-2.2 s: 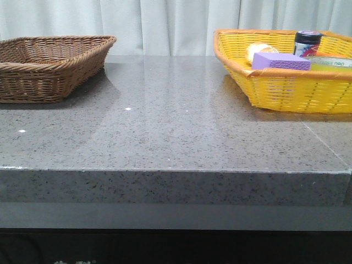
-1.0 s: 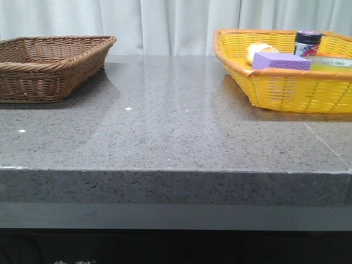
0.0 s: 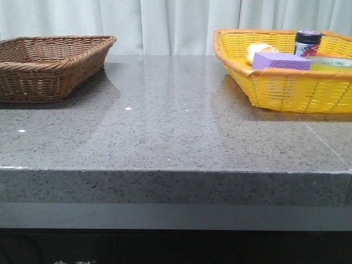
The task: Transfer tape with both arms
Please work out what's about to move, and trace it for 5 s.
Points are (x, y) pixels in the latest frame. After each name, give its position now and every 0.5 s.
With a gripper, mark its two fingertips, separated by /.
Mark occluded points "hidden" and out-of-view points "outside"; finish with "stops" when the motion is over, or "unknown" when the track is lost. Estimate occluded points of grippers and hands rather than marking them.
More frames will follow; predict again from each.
yellow tape roll: (335, 73) (335, 73) (335, 73) (335, 73) (335, 73) (335, 66) (334, 58) (325, 34) (282, 2) (189, 37) (152, 85)
robot's right gripper: outside outside outside outside outside (350, 70)/outside outside outside outside (171, 30)/(183, 30) (166, 83)/(179, 79)

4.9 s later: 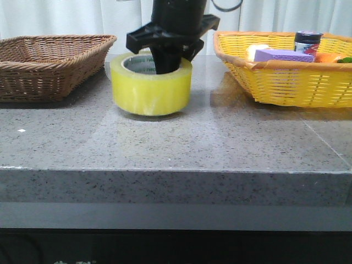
yellow tape roll: (151, 84) (156, 90) (160, 95) (161, 96) (161, 96) (161, 96) (161, 96) (161, 75) (118, 28) (51, 21) (17, 50)
robot's left gripper: outside outside outside outside outside (164, 51)/(186, 66) (171, 97)/(187, 112) (175, 101)/(182, 107) (142, 15)/(150, 19) (47, 2)/(55, 5) (31, 47)/(51, 51)
robot's right gripper: (167, 80)/(178, 76) (155, 51)/(180, 48) outside outside outside outside stops

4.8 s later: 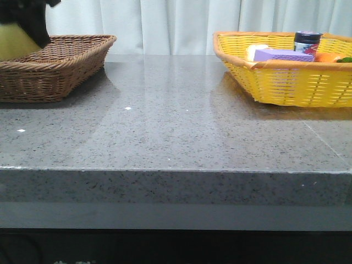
yellow tape roll: (12, 42) (25, 62) stops
robot's left gripper: (28, 40)/(39, 42) (32, 45)/(55, 48) outside outside outside outside stops

